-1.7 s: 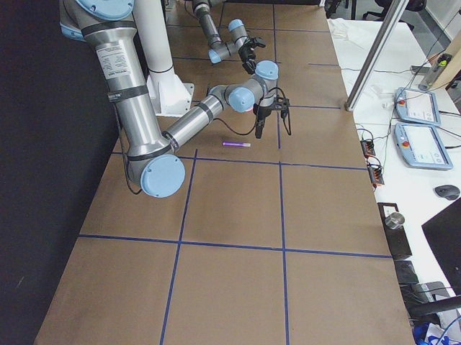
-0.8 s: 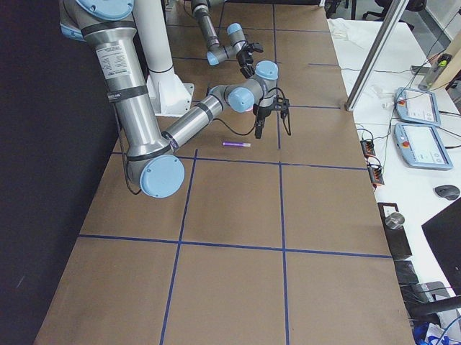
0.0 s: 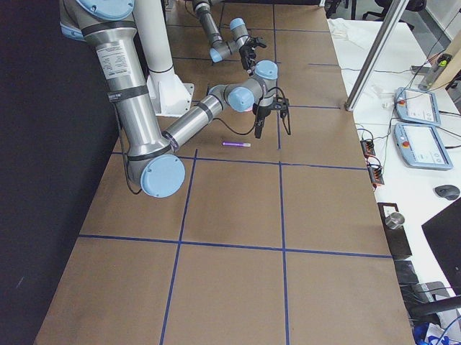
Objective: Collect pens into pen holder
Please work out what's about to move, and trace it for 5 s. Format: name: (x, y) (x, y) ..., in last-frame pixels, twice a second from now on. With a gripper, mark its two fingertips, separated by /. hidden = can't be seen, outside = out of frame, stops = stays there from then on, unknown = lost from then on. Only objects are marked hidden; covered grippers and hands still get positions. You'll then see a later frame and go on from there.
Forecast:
purple pen: (236, 144) (236, 144) (236, 144) (236, 144) (236, 144) (236, 144) (236, 144) (236, 144) (236, 144) (242, 132) (250, 112)
robot's left gripper: (260, 81)/(252, 79) (272, 69)/(265, 67) (277, 52)/(273, 52) (276, 44)/(272, 44) stops
robot's right gripper: (260, 123)/(257, 138) (256, 122)/(252, 137) (250, 126)/(247, 140) (249, 133)/(247, 146) (248, 137)/(247, 150) (246, 137)/(245, 150) (245, 139)/(244, 149) (244, 141)/(243, 150) (244, 143)/(243, 149) (243, 144)/(243, 146) (248, 129)/(248, 132)

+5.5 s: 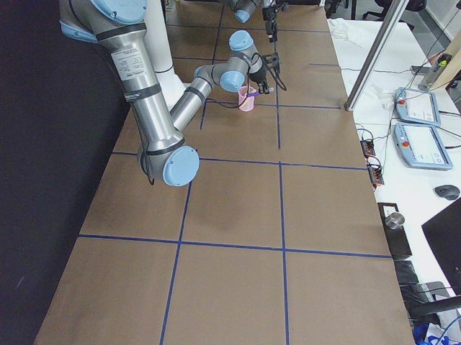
purple pen: (259, 92) (255, 86) (251, 80) (249, 77) (249, 78) (249, 80) (248, 82) (247, 84) (248, 85) (250, 86) (250, 90)
robot's left gripper: (275, 42)/(271, 44) (274, 39)/(271, 43) (279, 25)/(275, 30) (279, 18)/(275, 24) stops
robot's right gripper: (266, 92)/(266, 95) (274, 71)/(275, 74) (261, 70)/(262, 73) (253, 72)/(254, 74) (254, 72)/(255, 75) (254, 75)/(254, 77) (252, 77)/(252, 80) (250, 80)/(251, 82) (251, 81)/(252, 83) (255, 79)/(256, 82) (254, 76)/(257, 82)

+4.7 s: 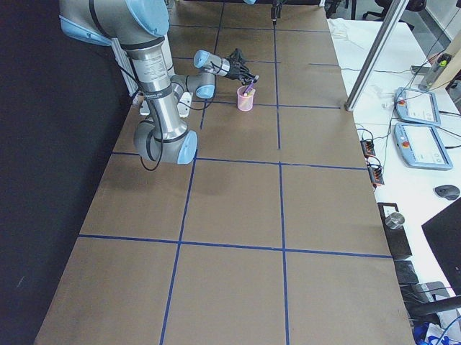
robot's left gripper: (277, 19)/(273, 25) (277, 19)/(274, 25) (278, 19)/(274, 25) (278, 13)/(274, 19) (276, 1)/(274, 8) outside outside stops
robot's right gripper: (255, 79)/(256, 82) (252, 72)/(256, 83) (255, 65)/(261, 78) (266, 82)/(272, 97) (275, 124)/(279, 139) (270, 168)/(273, 187) (259, 210)/(262, 235) (251, 229)/(250, 256) (250, 234)/(247, 262) stops

